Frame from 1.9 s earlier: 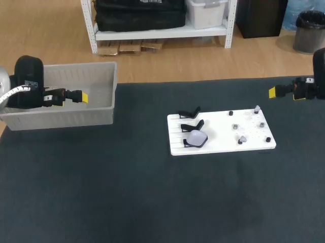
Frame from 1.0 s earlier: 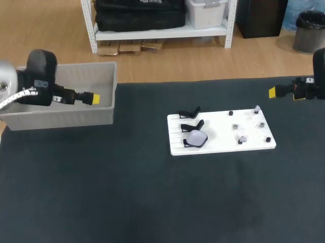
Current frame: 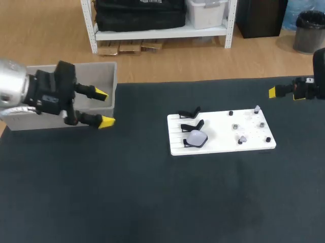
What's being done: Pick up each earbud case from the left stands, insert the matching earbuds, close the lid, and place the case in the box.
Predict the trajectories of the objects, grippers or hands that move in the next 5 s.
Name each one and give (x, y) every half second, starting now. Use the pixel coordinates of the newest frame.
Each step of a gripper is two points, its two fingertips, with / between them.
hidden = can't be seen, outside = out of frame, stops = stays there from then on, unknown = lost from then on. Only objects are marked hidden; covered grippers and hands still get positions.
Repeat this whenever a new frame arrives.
robot's left gripper: (106, 98)/(112, 120) (141, 118)/(149, 142) (151, 119)/(161, 142) (158, 121)/(165, 145) (168, 124)/(173, 148) (179, 123)/(185, 146) (188, 129)/(192, 148) (193, 131)/(197, 148) (195, 134)/(198, 147) (196, 137)/(197, 145) (196, 135)/(196, 140)

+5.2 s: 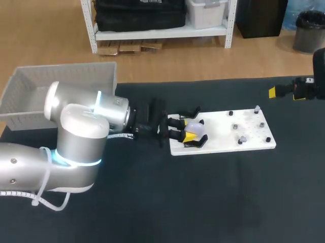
lavender earbud case: (194, 130) (188, 110) (196, 109) (204, 108) (204, 109) (202, 110) (199, 107) (193, 96) (197, 93) (199, 93) (201, 94)
robot's left gripper: (194, 130)/(195, 136) (188, 111)/(189, 117) (197, 105)/(198, 111) (205, 108)/(206, 114) (204, 111)/(205, 117) (204, 112)/(205, 118) (200, 110)/(201, 116) (195, 98)/(196, 104) (201, 96)/(201, 101) (204, 96)/(205, 102) (203, 96)/(204, 102)
robot's right gripper: (271, 96)/(294, 98) (253, 108)/(276, 108) (224, 121)/(248, 118) (213, 121)/(236, 118) (211, 117)/(234, 115) (212, 114)/(235, 112) (232, 109)/(256, 102) (250, 112)/(276, 102) (249, 110)/(276, 99) (252, 118)/(279, 107) (253, 113)/(271, 107)

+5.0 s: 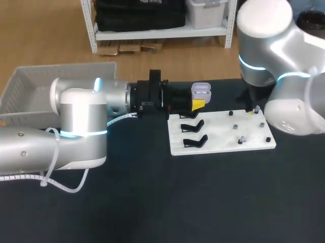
lavender earbud: (257, 109) hidden hidden hidden hidden hidden hidden (265, 94) (259, 96) (227, 92) (217, 90)
robot's right gripper: (253, 113)/(271, 107) (254, 113)/(267, 109) (253, 115)/(265, 111) (254, 114)/(265, 110) (257, 114)/(262, 112) (258, 109)/(263, 107) (261, 101)/(266, 100) (264, 100)/(270, 99) (260, 102)/(266, 101) (228, 97)/(234, 98) (223, 96)/(228, 97)

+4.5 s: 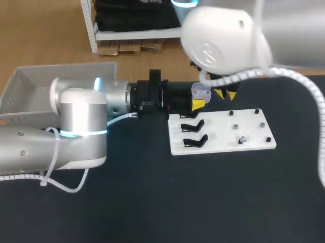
lavender earbud: (227, 92) (217, 90) (208, 89) (204, 89) (202, 89) (204, 91) stops
robot's right gripper: (228, 97)/(234, 98) (223, 96)/(228, 97) (209, 89)/(213, 91) (202, 87)/(206, 89) (203, 90)/(208, 92) (205, 92)/(210, 94) (204, 95)/(209, 96) (201, 94)/(212, 99) (207, 87)/(222, 93) (222, 100)/(255, 112) (232, 101)/(265, 117)

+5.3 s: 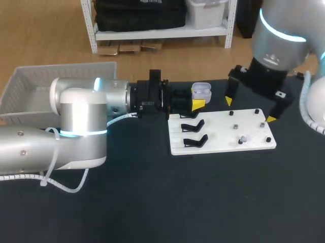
lavender earbud: (243, 139) (243, 139) (243, 139) (243, 139) (243, 139) (243, 139) (243, 139) (243, 139) (243, 140) (244, 132) (232, 108)
robot's right gripper: (234, 106)/(267, 121) (233, 122)/(263, 134) (237, 126)/(266, 139) (234, 135)/(261, 147) (235, 142)/(251, 148) (236, 141)/(249, 147) (237, 142)/(247, 146) (239, 142)/(248, 146) (240, 143)/(245, 145) (241, 136)/(247, 138) (229, 112)/(235, 112)

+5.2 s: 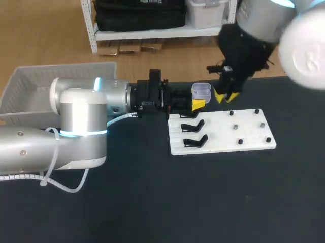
lavender earbud: (225, 96) (210, 87) (204, 88) (204, 90) (202, 91) (200, 91) stops
robot's right gripper: (220, 100)/(226, 99) (203, 86)/(209, 85) (201, 87)/(205, 85) (201, 91)/(206, 89) (199, 92)/(203, 90) (197, 92)/(202, 90) (197, 93)/(201, 91) (196, 93)/(201, 91) (196, 94)/(202, 91) (195, 93)/(203, 89) (193, 70)/(203, 68)

